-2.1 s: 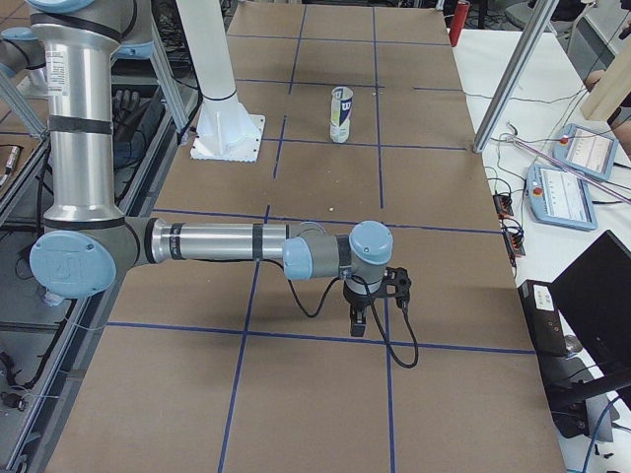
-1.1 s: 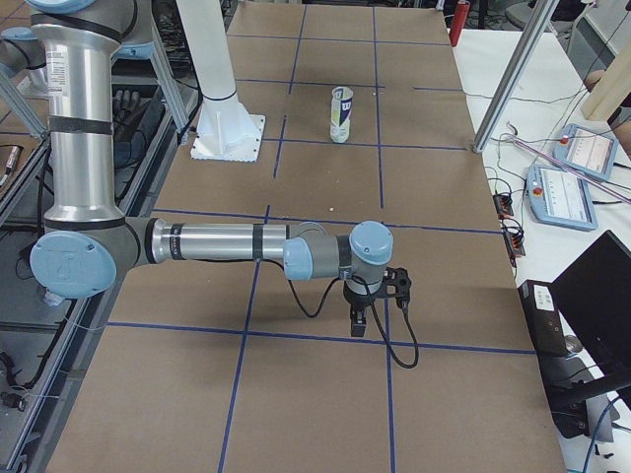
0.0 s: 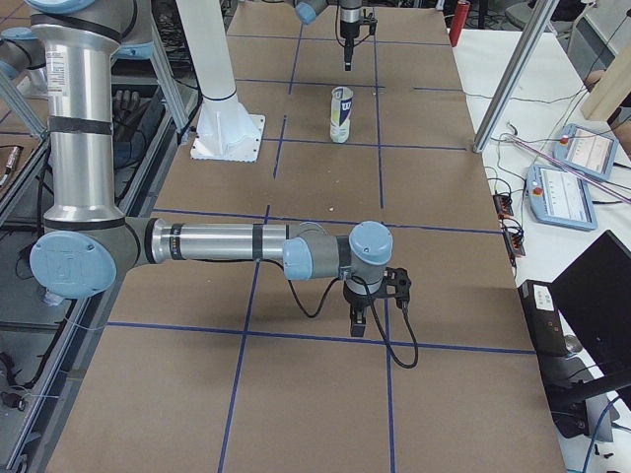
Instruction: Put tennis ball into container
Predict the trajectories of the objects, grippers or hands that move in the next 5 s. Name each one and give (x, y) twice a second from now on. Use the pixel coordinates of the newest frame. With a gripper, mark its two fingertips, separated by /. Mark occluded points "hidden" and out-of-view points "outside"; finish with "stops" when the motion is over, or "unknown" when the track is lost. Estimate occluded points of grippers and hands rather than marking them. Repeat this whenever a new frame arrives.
left gripper: (348, 70)/(348, 61) (342, 86)/(342, 77) (337, 102)/(337, 92) (338, 105)/(338, 95) (338, 107)/(338, 98) (340, 107)/(340, 98) (341, 106)/(341, 97) (343, 101)/(343, 93) (356, 70)/(356, 62) (357, 63)/(355, 55) (354, 65)/(349, 57)

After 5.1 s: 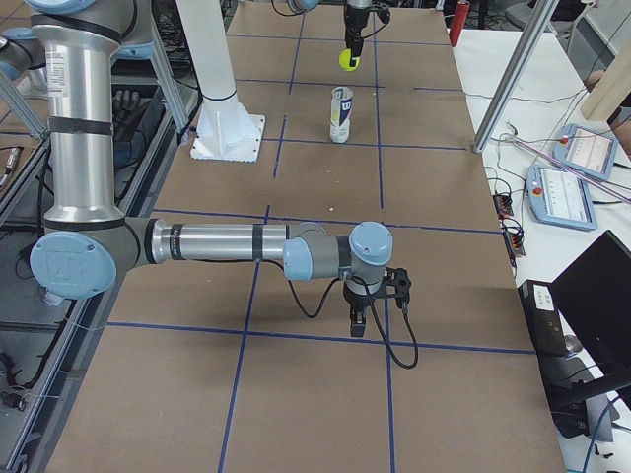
yellow tennis ball: (349, 60) (346, 73) (344, 85) (341, 98) stops
left gripper: (353, 65)/(348, 57) (350, 71)/(345, 62) (348, 76)/(343, 66) (345, 82)/(340, 71) (359, 64)/(357, 54) (375, 41)/(374, 33) outside outside outside outside outside

